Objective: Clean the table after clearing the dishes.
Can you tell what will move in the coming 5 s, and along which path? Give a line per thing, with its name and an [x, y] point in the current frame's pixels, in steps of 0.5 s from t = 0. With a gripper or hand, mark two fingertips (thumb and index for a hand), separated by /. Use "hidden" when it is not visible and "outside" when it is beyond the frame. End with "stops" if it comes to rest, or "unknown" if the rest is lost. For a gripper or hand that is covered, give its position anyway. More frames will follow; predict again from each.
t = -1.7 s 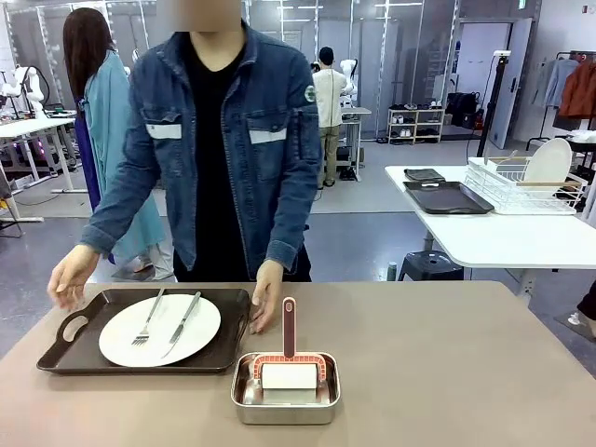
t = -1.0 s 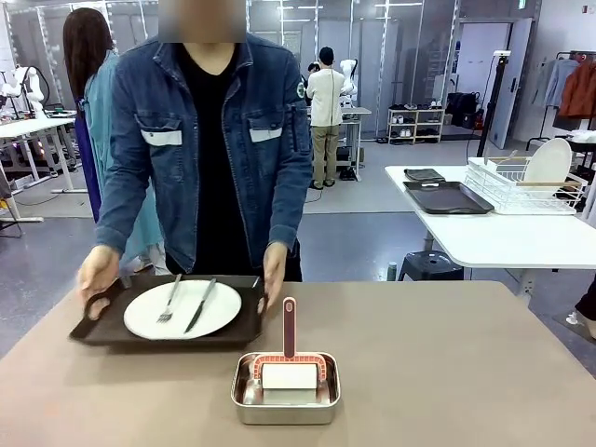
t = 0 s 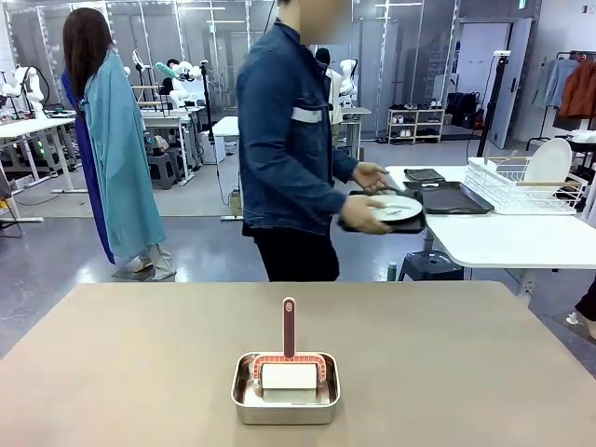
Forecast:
dark serving tray: [384, 211] [409, 205] [434, 199] [449, 197] stops
white plate: [391, 208] [410, 201] [430, 193] [443, 192] stops
silver fork: [386, 210] [407, 203] [428, 195] [442, 193] [443, 195] [443, 195] [442, 194] [432, 163] [437, 136] [434, 132] [427, 129]
silver table knife: [393, 206] [412, 199] [431, 191] [444, 190] [445, 191] [445, 192] [444, 192] [435, 161] [441, 134] [440, 130] [436, 127]
dark grey cloth: [424, 175] [424, 175] [424, 175] [424, 175] [424, 175] [424, 175] [418, 174] [426, 147] [445, 137] [439, 136] [433, 133]
hand on the left: [384, 206]/[388, 229] [414, 202]/[416, 222] [444, 199]/[444, 214] [463, 195]/[465, 210] [458, 194]/[460, 207] [449, 190]/[447, 196] [445, 193]/[440, 198] [449, 161]/[448, 167] [446, 137]/[445, 143] [439, 135]/[439, 142] [435, 130]/[437, 138]
hand on the right: [386, 172]/[386, 187] outside outside [434, 161]/[432, 167] [430, 163]/[432, 170] outside outside [420, 134]/[423, 142] [426, 129]/[436, 134] outside outside
robot's left gripper: outside outside [115, 190]/[89, 201] [237, 180]/[216, 166] [291, 245]/[286, 218] [290, 243]/[285, 216] [281, 268]/[279, 242] [281, 300]/[283, 278] [297, 311]/[298, 293] [297, 326]/[299, 307] [292, 338]/[293, 320]

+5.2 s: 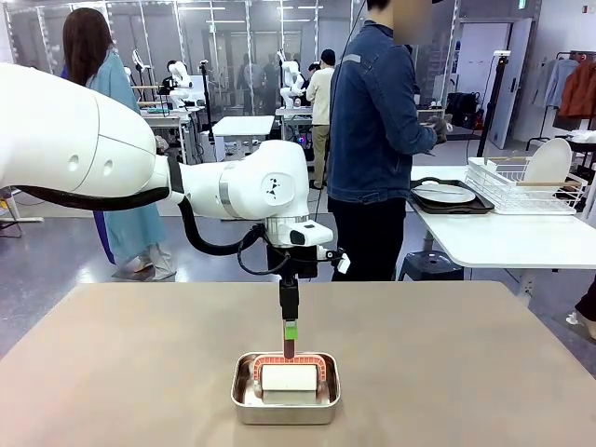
silver fork: [424, 128] [412, 135] [410, 142] [417, 142] [427, 141] [442, 134] [456, 127] [470, 124] [478, 137] [485, 151] [492, 162]
silver table knife: [434, 126] [481, 137] [486, 163] stops
pink lint roller: [290, 355] [290, 355] [289, 352] [255, 317] [226, 293] [217, 307] [208, 322] [194, 335] [160, 341] [126, 347] [88, 353]
dark grey cloth: [431, 132] [413, 140] [410, 149] [417, 147] [424, 146] [424, 148] [424, 150] [424, 153] [419, 158] [414, 163] [411, 169]
hand on the left: [433, 129]/[436, 136] [484, 129]/[485, 136] [468, 146]/[468, 155] [454, 146]/[454, 154] [444, 144]/[445, 152] [450, 140]/[451, 148] [456, 136]/[458, 143] [460, 136]/[461, 142] [454, 148]/[454, 154] [447, 160]/[446, 166] [445, 173]/[443, 179]
robot's left gripper: [291, 339]/[292, 320] [293, 337]/[293, 333] [291, 336]/[291, 331] [286, 285]/[282, 283] [211, 276]/[204, 278] [197, 294]/[190, 297] [201, 293]/[194, 296] [189, 315]/[183, 319] [185, 331]/[180, 337] [140, 338]/[136, 345] [67, 344]/[63, 350]

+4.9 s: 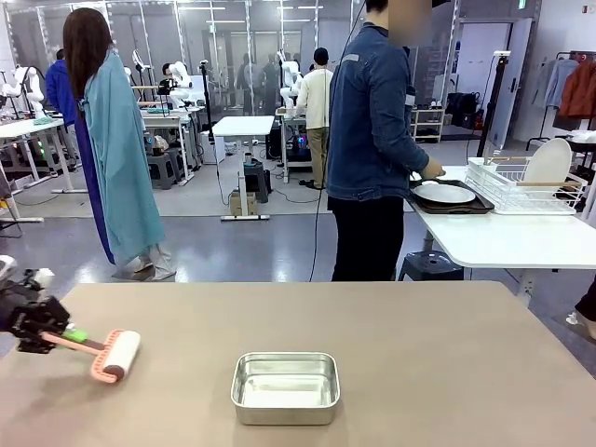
white plate: [444, 194] [444, 193] [446, 189] [449, 178] [463, 170] [448, 159] [456, 165] [494, 141] [536, 143] [533, 163] [533, 165]
pink lint roller: [99, 352] [43, 357] [7, 352] [2, 332] [5, 338] [4, 335] [54, 211] [182, 189] [246, 221] [264, 243] [273, 280]
dark grey cloth: [410, 168] [418, 176] [428, 176] [438, 162] [431, 172] [455, 145] [451, 146] [435, 158] [416, 163] [409, 168] [409, 167]
hand on the left: [442, 170]/[441, 176] [455, 184]/[454, 192] [458, 187]/[458, 196] [450, 173]/[447, 182] [458, 165]/[453, 173] [443, 156]/[441, 165] [447, 162]/[442, 170] [484, 142]/[479, 150] [539, 138]/[535, 150] [544, 150]/[542, 165] [504, 178]/[498, 189]
hand on the right: outside outside outside [432, 154]/[439, 160] outside [444, 142]/[454, 149] [437, 138]/[444, 142] [430, 137]/[438, 142] outside outside outside
robot's left gripper: [84, 343]/[80, 349] [5, 350]/outside outside outside outside outside [39, 195]/[34, 193] [167, 170]/[168, 165] [259, 218]/[265, 212] [258, 214]/[263, 209] [272, 262]/[275, 256]

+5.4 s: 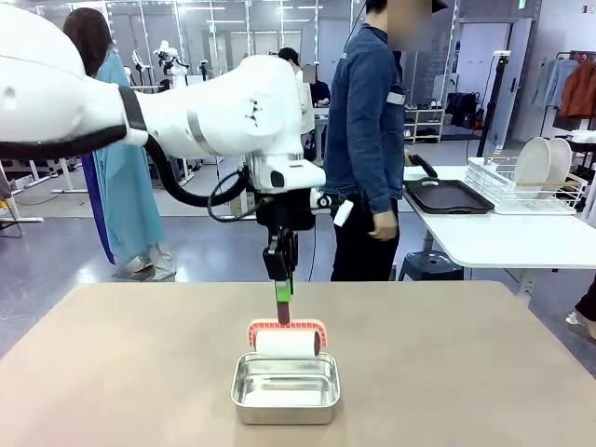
pink lint roller: [286, 320] [284, 332] [283, 345] [281, 357] stops
hand on the left: [392, 231]/[385, 239] [387, 230]/[381, 238] [382, 230]/[378, 236] [377, 229]/[375, 235] outside outside outside [236, 253]/[234, 261] [235, 261]/[232, 269] [233, 268]/[230, 277] [232, 273]/[229, 281]
hand on the right: [412, 156]/[415, 165] outside outside outside [355, 226]/[357, 235] [355, 239]/[357, 248] [356, 255]/[358, 264] [355, 269]/[357, 277] [348, 271]/[351, 279] [341, 273]/[345, 280] [336, 275]/[341, 281]
robot's left gripper: [286, 301]/[289, 297] [288, 328]/[291, 323] [277, 335]/[279, 330] [271, 338]/[281, 324] [272, 325]/[284, 309] [272, 325]/[283, 309] [272, 325]/[283, 310] [238, 276]/[247, 268] [83, 269]/[100, 268] outside/[19, 299] outside

